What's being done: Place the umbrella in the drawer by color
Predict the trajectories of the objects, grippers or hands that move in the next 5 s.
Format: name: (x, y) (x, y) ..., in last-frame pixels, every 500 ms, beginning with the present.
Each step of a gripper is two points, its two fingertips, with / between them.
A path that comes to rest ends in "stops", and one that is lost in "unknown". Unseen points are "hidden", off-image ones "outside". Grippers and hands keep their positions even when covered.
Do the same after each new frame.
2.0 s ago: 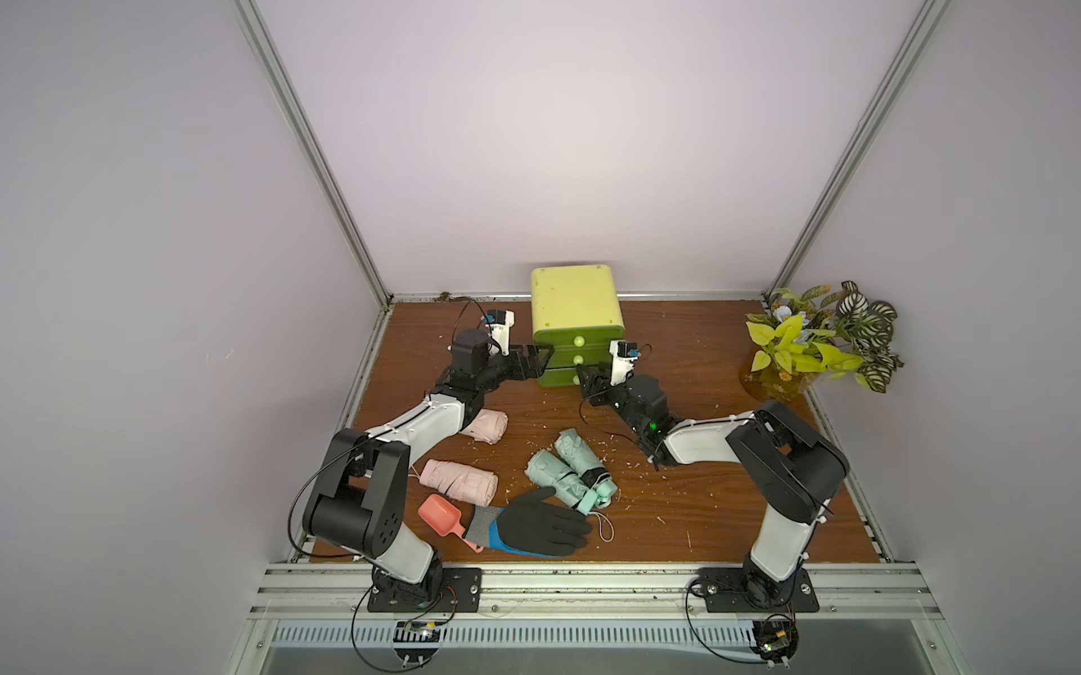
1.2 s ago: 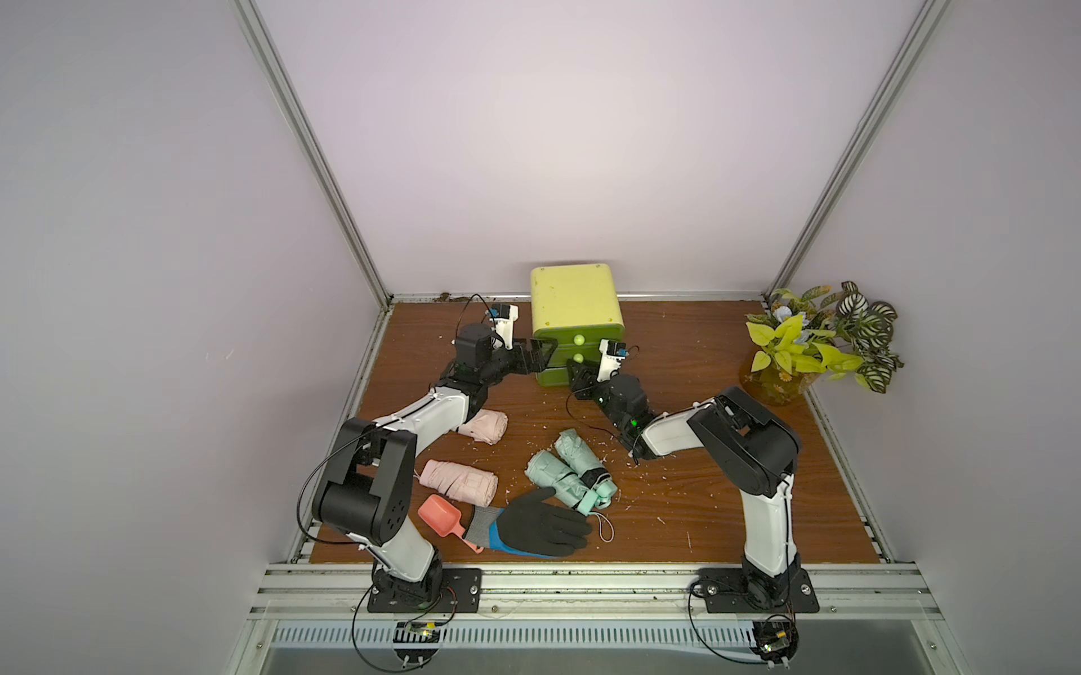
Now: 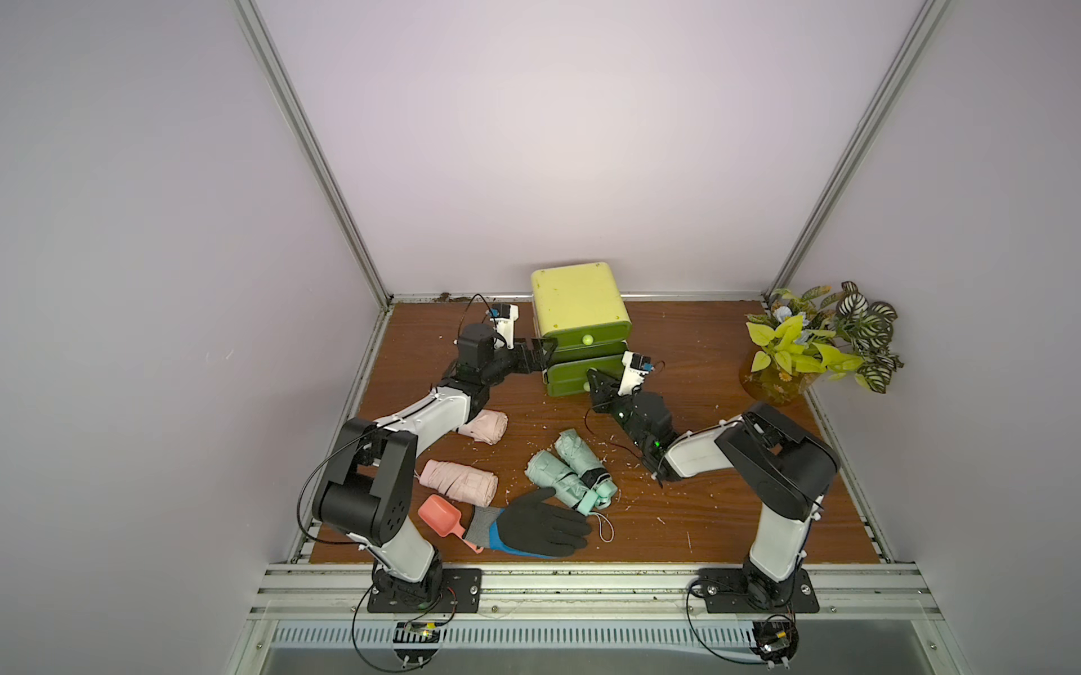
mint green folded umbrella: (584, 464) (584, 464) (584, 464) (583, 464) (580, 463) (580, 462) (584, 461) (607, 423) (617, 395) (619, 393) (615, 386)
robot's left gripper: (528, 341)/(556, 342) (534, 336)/(563, 336) (535, 336)/(564, 336) (525, 351)/(555, 349) (506, 376)/(535, 374) (507, 382)/(537, 380) (507, 385)/(537, 383) (533, 386)/(563, 395) (586, 382)/(608, 402) (590, 375)/(614, 389) (593, 373)/(614, 384)
robot's right gripper: (591, 371)/(597, 371) (600, 393)/(605, 393) (600, 409)/(610, 409) (593, 427)/(612, 418) (591, 473)/(609, 457) (577, 487)/(598, 462) (590, 480)/(604, 465) (615, 448)/(630, 430) (613, 427)/(629, 410) stops

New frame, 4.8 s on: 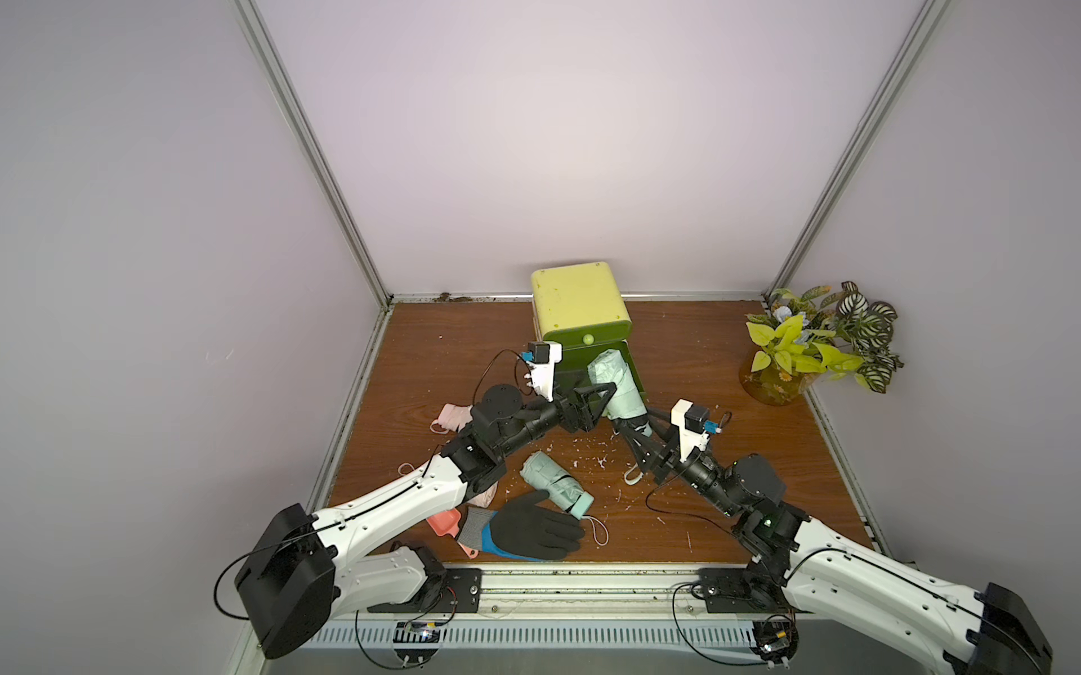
mint green folded umbrella: (620, 391) (609, 377) (598, 363) (594, 373) (598, 387) (603, 395) stops
mint green folded umbrella: (556, 483) (556, 483) (556, 483) (556, 483) (556, 483) (556, 483) (556, 483) (556, 482) (576, 466) (614, 426) (622, 412)
robot's left gripper: (585, 373)/(612, 384) (606, 376)/(614, 381) (596, 342)/(607, 350) (596, 355)/(604, 364) (590, 354)/(614, 382) (563, 345)/(603, 373) (504, 384)/(548, 397) (492, 386)/(536, 395) (490, 388)/(534, 396) (516, 384)/(553, 404) (574, 375)/(598, 407)
robot's right gripper: (622, 428)/(638, 410) (618, 429)/(634, 410) (641, 432)/(674, 399) (646, 439)/(681, 407) (649, 438)/(684, 407) (620, 454)/(647, 423) (569, 484)/(590, 454) (551, 499)/(572, 468) (576, 481)/(588, 466) (612, 436)/(627, 422) (613, 425)/(627, 410)

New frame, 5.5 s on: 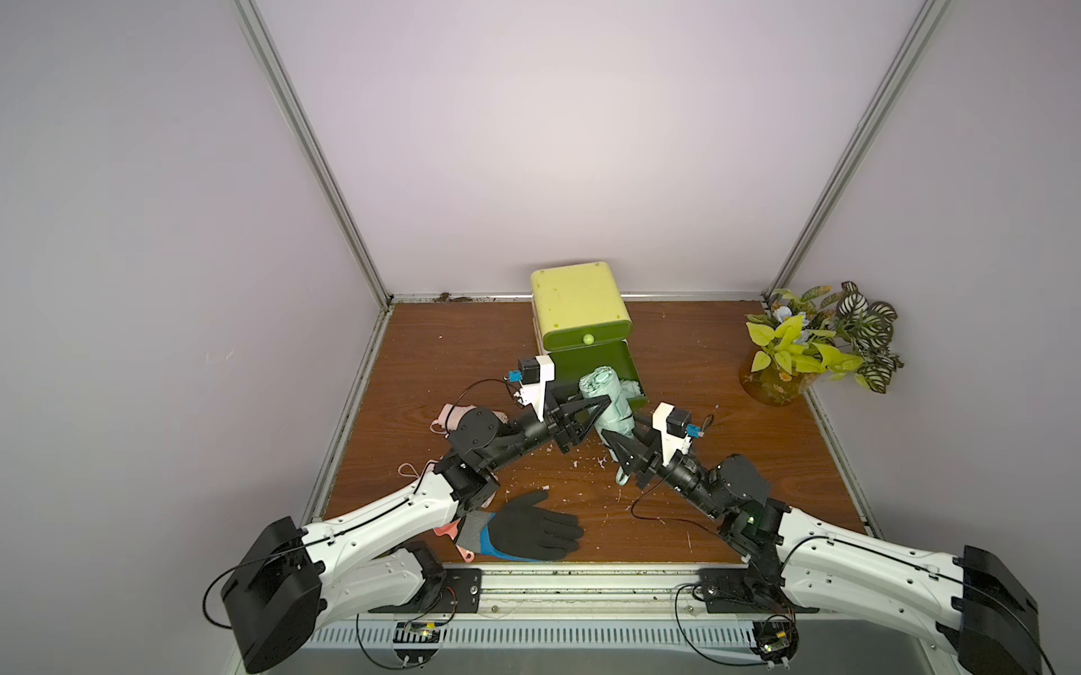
mint green folded umbrella: (601, 397) (601, 397) (601, 397) (601, 397) (601, 397) (601, 397) (601, 397) (601, 397) (600, 391) (596, 369) (596, 359)
mint green folded umbrella: (611, 415) (602, 379) (595, 353) (586, 364) (586, 375) (591, 376) (591, 376) (591, 376) (591, 373) (589, 359) hidden
robot's left gripper: (598, 385)/(608, 399) (604, 377)/(610, 386) (607, 340)/(616, 347) (594, 357)/(601, 364) (602, 340)/(630, 366) (595, 304)/(637, 325) (523, 268)/(558, 270) (542, 261)/(569, 263) (543, 273)/(566, 273) (543, 284)/(565, 283) (542, 291)/(564, 287)
robot's right gripper: (604, 431)/(617, 414) (614, 430)/(636, 404) (651, 442)/(691, 414) (661, 436)/(703, 412) (667, 432)/(710, 411) (655, 434)/(693, 415) (611, 440)/(640, 421) (606, 432)/(632, 420) (594, 417)/(616, 410) (580, 384)/(604, 375) (568, 383)/(590, 372)

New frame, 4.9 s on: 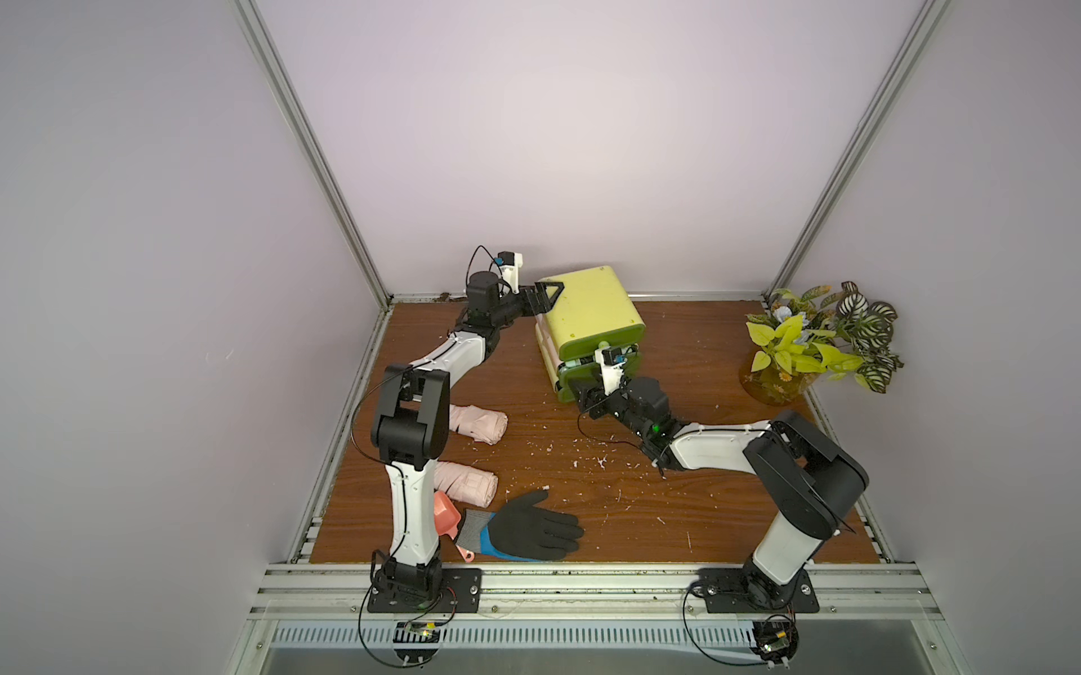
robot's left gripper: (542, 290)/(564, 286) (540, 296)/(560, 290) (544, 303)/(565, 297) (526, 341)/(552, 347) (542, 362)/(570, 374) (544, 356)/(573, 367) stops
robot's right gripper: (570, 379)/(592, 369) (562, 383)/(584, 372) (584, 391)/(608, 380) (599, 399)/(620, 395) (597, 389)/(613, 389) (597, 381)/(608, 382) (599, 381)/(605, 381) (613, 398)/(614, 399) (598, 383)/(603, 384) stops

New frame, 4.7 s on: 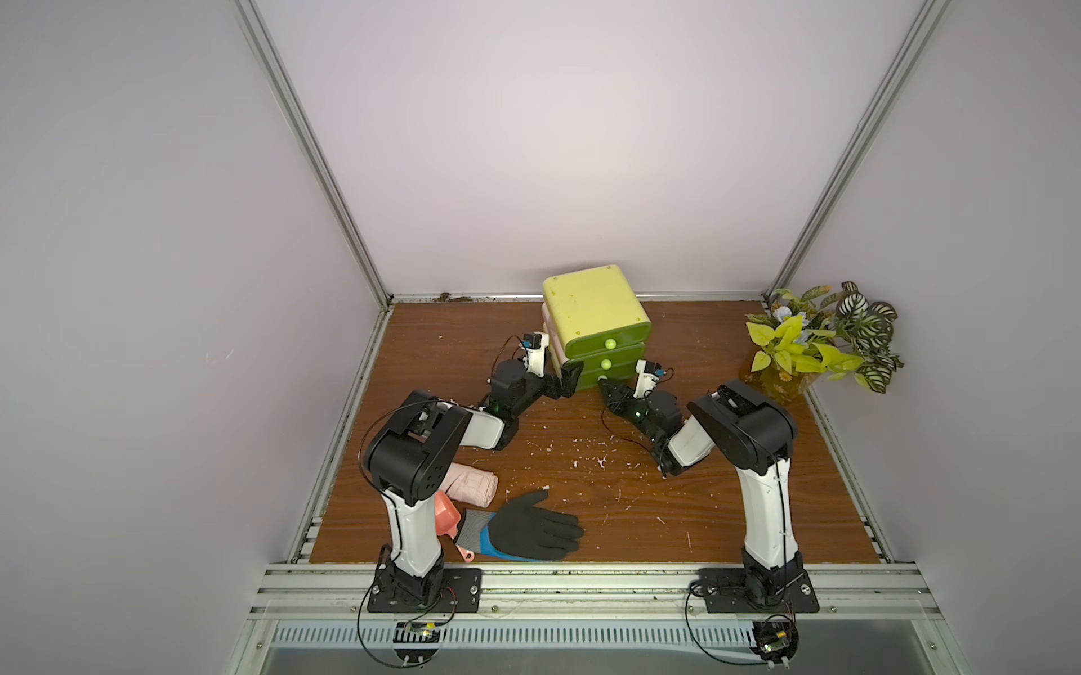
green drawer: (601, 378) (601, 378) (601, 378) (601, 378) (608, 390) (609, 393) (609, 395) (608, 393) (608, 393) (609, 395) (614, 402)
robot's right gripper: (600, 380)/(607, 383) (603, 375)/(609, 378) (603, 375)/(608, 378) (604, 376)/(608, 378) (615, 396)/(619, 398) (626, 426)/(628, 428) (614, 414)/(621, 417) (612, 412)/(619, 416) (608, 410)/(615, 414) (610, 407)/(615, 410) (621, 419)/(626, 422)

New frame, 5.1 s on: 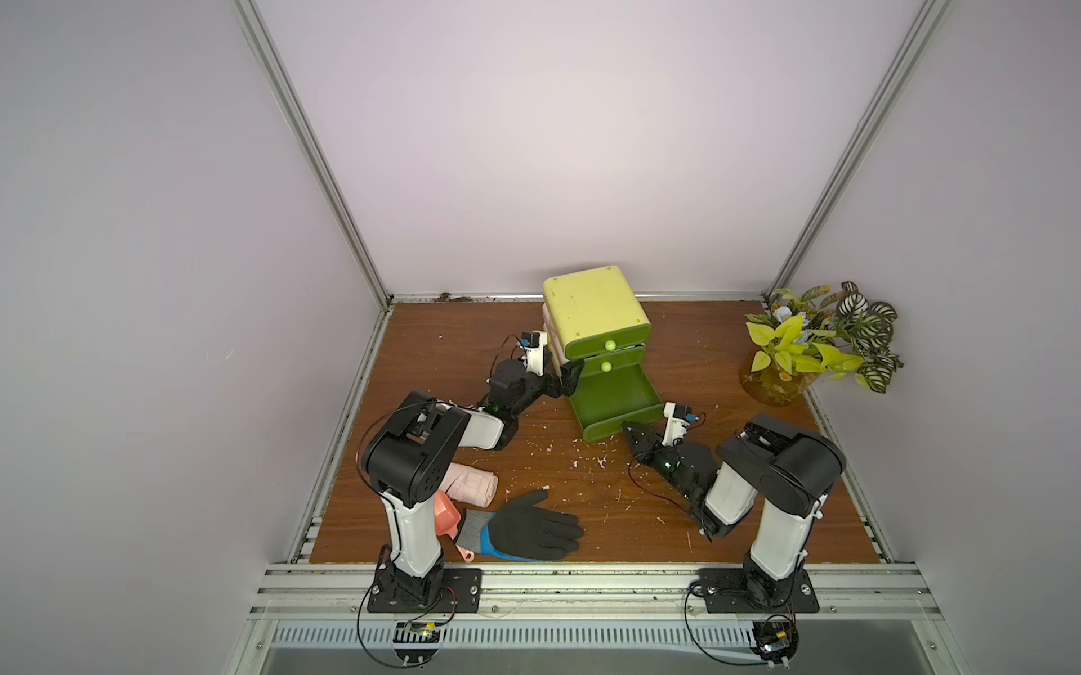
pink folded umbrella: hidden (471, 422) (471, 422) (470, 423) (470, 423) (469, 423) (471, 421) (513, 379) (526, 379) (536, 385) (542, 390)
robot's left gripper: (552, 354)/(580, 361) (550, 354)/(579, 359) (511, 366)/(545, 360) (458, 421)/(486, 393) (449, 432)/(473, 400) (456, 441)/(475, 415) (465, 422)/(479, 405) (511, 362)/(525, 362) (523, 365)/(534, 374) (536, 371)/(545, 385) (543, 377)/(554, 396)
robot's right gripper: (625, 424)/(629, 426) (624, 431)/(633, 436) (654, 404)/(683, 399) (668, 424)/(707, 417) (665, 425)/(703, 416) (661, 427)/(699, 418) (652, 429)/(690, 416) (590, 416)/(616, 387) (544, 424)/(565, 387) (535, 428)/(552, 391) (551, 422)/(553, 416)

